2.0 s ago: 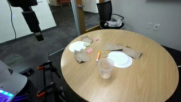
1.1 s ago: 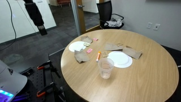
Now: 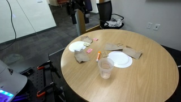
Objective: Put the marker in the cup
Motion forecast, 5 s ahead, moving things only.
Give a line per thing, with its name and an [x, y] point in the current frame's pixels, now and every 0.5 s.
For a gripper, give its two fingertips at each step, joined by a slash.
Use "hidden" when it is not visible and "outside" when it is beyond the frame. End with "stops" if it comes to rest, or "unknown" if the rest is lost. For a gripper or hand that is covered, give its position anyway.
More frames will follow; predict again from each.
orange marker: [98, 57] [98, 57] [98, 57] [98, 57] [98, 57] [98, 57] [98, 57] [98, 57] [98, 56] [97, 55] [97, 49]
gripper: [87, 23]/[76, 24] [99, 31]/[86, 32] [102, 39]/[90, 40] [100, 46]/[89, 45] [99, 50]/[89, 49] [101, 53]/[91, 51] [103, 53]/[93, 52] [103, 54]/[93, 53] [101, 55]/[95, 54] [99, 56]/[97, 55] [99, 49]/[97, 48]

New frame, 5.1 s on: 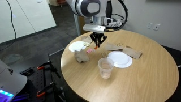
orange marker: [97, 47] [94, 32] [93, 26] [96, 26] [101, 27] [106, 26] [108, 26] [106, 27] [105, 30] [107, 35] [109, 44]
gripper: [99, 47]/[97, 46] [98, 31]/[96, 31] [96, 25]/[94, 25] [99, 27]/[97, 26] [104, 27]/[103, 27] [109, 26]/[109, 25] [111, 26]/[112, 26] [107, 27]/[109, 27] [104, 30]/[107, 30] [107, 36]/[110, 35] [108, 45]/[112, 44]

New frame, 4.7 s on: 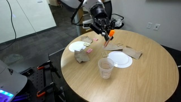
orange marker: [109, 39] [109, 48] [109, 54] [109, 58] [109, 60] [109, 63] [108, 67] stops
clear plastic cup: [106, 68] [106, 68] [106, 68] [106, 68] [106, 68] [106, 68] [106, 68] [108, 66] [110, 65] stops
gripper: [108, 40]/[111, 40] [108, 49]/[112, 48] [108, 56]/[111, 56] [108, 59]/[112, 59] [109, 61]/[112, 61] [109, 62]/[112, 62] [108, 63]/[113, 63] [104, 61]/[116, 60] [102, 56]/[116, 54] [100, 44]/[115, 42] [98, 31]/[115, 28]

